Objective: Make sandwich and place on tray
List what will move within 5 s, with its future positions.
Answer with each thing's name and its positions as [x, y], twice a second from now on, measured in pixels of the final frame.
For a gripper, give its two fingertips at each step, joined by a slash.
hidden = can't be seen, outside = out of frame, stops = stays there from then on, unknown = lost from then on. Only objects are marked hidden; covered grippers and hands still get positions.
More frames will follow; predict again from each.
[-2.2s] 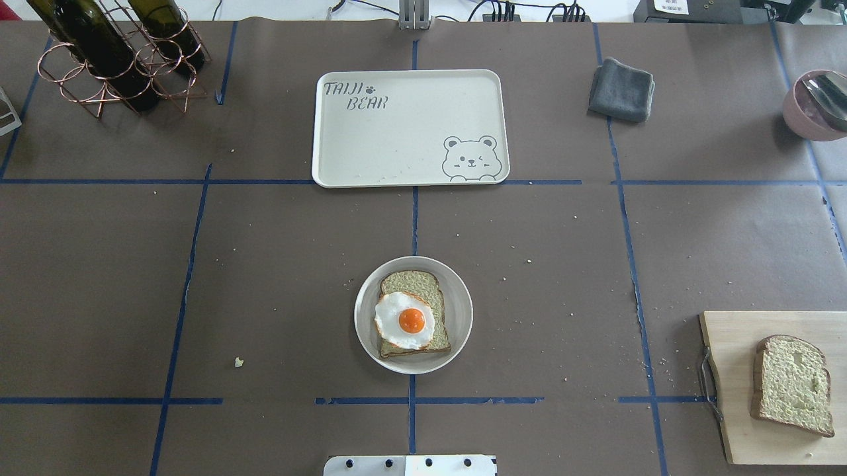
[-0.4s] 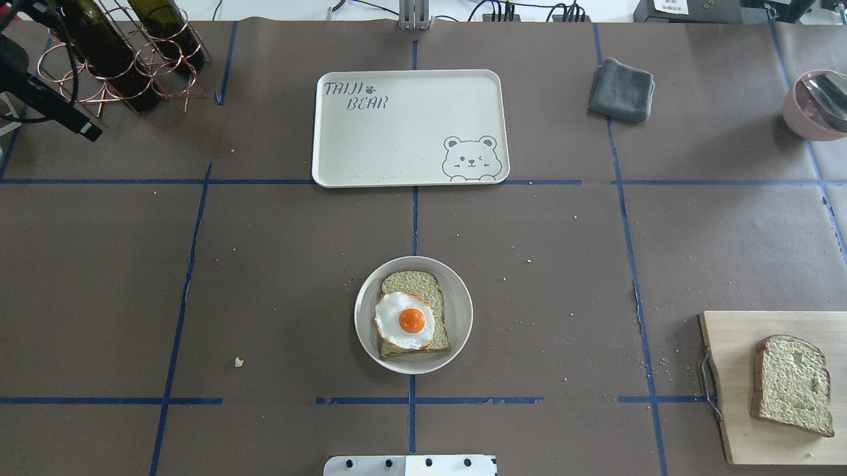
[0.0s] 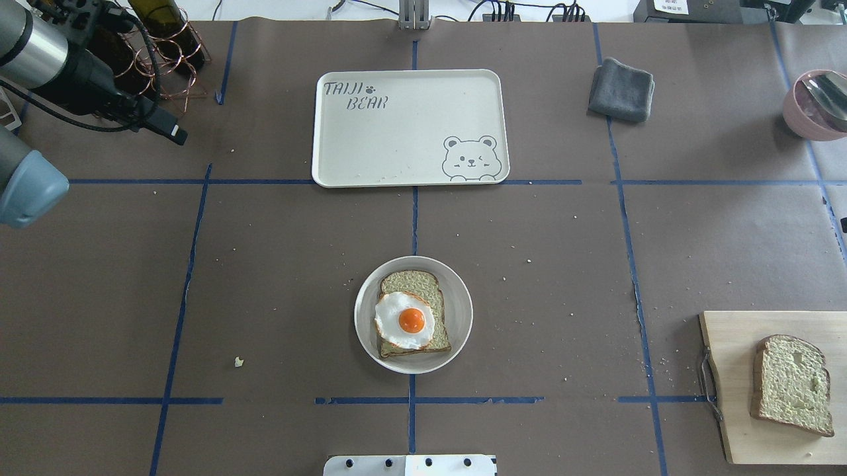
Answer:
plain bread slice: [794, 385] [794, 385] [794, 385] [794, 385] [794, 385] [796, 386] [797, 388] [788, 374] [760, 335] [685, 292] [588, 258]
robot's left gripper: [141, 130]/[183, 142] [211, 163]/[256, 167] [244, 184]/[291, 186] [254, 192]/[302, 194] [258, 195]/[304, 196] [258, 195]/[304, 197] [257, 195]/[304, 197] [257, 195]/[304, 197] [260, 200]/[307, 201] [283, 223]/[329, 222] [288, 230]/[333, 225]
robot's right gripper: [844, 229]/outside [840, 288]/outside [811, 343]/outside [807, 376]/outside [810, 385]/outside [815, 391]/[839, 395] [817, 394]/[833, 396] [814, 389]/[820, 390] [791, 345]/[795, 346] [721, 283]/[724, 284] [595, 260]/[598, 261]

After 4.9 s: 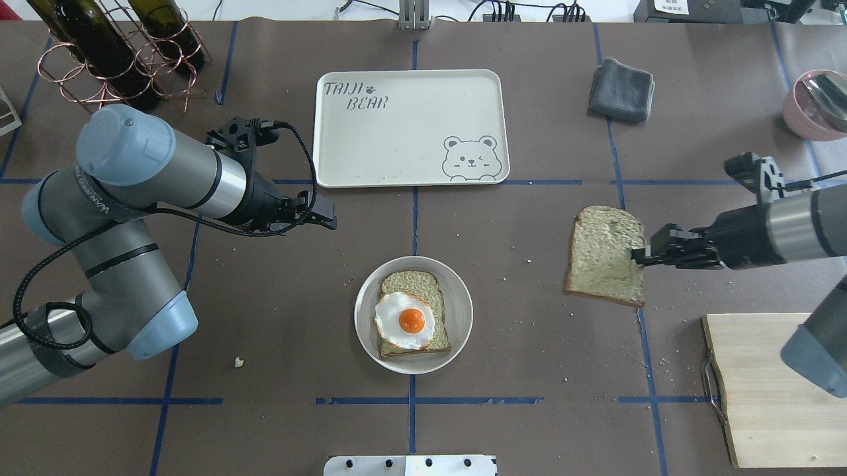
plain bread slice: [606, 257] [521, 266] [416, 309] [412, 305] [409, 303] [409, 303] [409, 303] [409, 303] [414, 299] [424, 291] [419, 236]
round white plate: [413, 315] [413, 315] [413, 315] [413, 315] [413, 315] [413, 315] [413, 315] [413, 315] [418, 311] [429, 303] [425, 251]
egg-topped bread slice: [413, 315] [413, 315] [413, 315] [413, 315] [413, 315] [413, 315] [413, 315] [413, 315] [418, 311] [428, 304] [425, 254]
fried egg: [405, 320] [405, 320] [405, 320] [405, 320] [405, 320] [405, 320] [405, 320] [405, 320] [410, 316] [421, 310] [419, 257]
robot's left gripper: [287, 230]/[333, 225] [287, 231]/[333, 225] [289, 231]/[334, 224] [289, 233]/[335, 226] [306, 259]/[348, 253] [341, 299]/[360, 297] [351, 319]/[369, 317] [355, 324]/[372, 322] [361, 326]/[372, 325] [372, 320]/[374, 319] [375, 281]/[376, 281]
robot's right gripper: [627, 260]/[630, 261] [481, 287]/[485, 288] [441, 311]/[445, 311] [432, 308]/[438, 309] [441, 250]/[482, 261] [491, 193]/[541, 210] [530, 182]/[581, 192] [550, 177]/[601, 187] [565, 177]/[617, 185] [604, 178]/[656, 179] [673, 171]/[725, 162]

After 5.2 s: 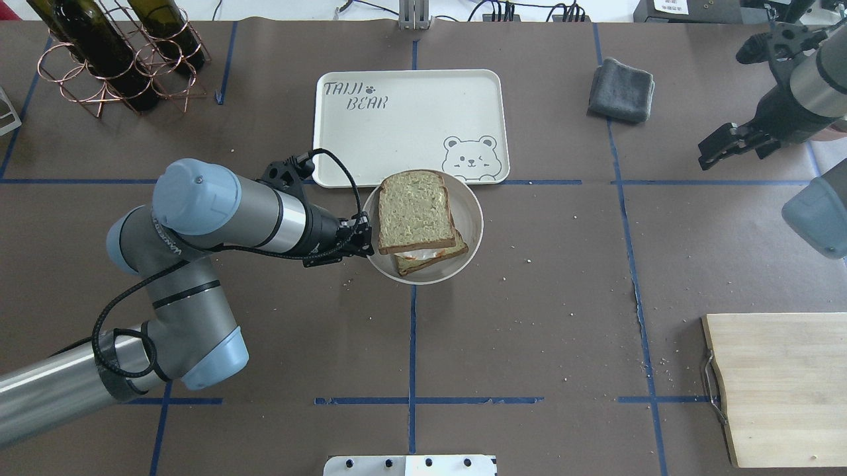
plain bread slice: [416, 212] [410, 145] [406, 128] [403, 112] stops
round white plate: [422, 227] [416, 159] [412, 140] [408, 122] stops
egg-topped bread slice: [422, 231] [419, 165] [414, 146] [410, 127] stops
fried egg: [417, 234] [414, 166] [411, 146] [408, 127] stops
robot's left gripper: [370, 252]/[371, 251] [368, 185]/[370, 184] [370, 166]/[371, 164] [376, 159]/[377, 158] [365, 161]/[379, 143] [295, 169]/[330, 140] [205, 147]/[254, 136] [74, 115]/[129, 126] outside outside outside
robot's right gripper: [704, 166]/[757, 155] [798, 154]/[846, 146] [826, 150]/outside [832, 147]/outside [833, 146]/outside [834, 147]/outside [845, 149]/outside outside outside outside outside

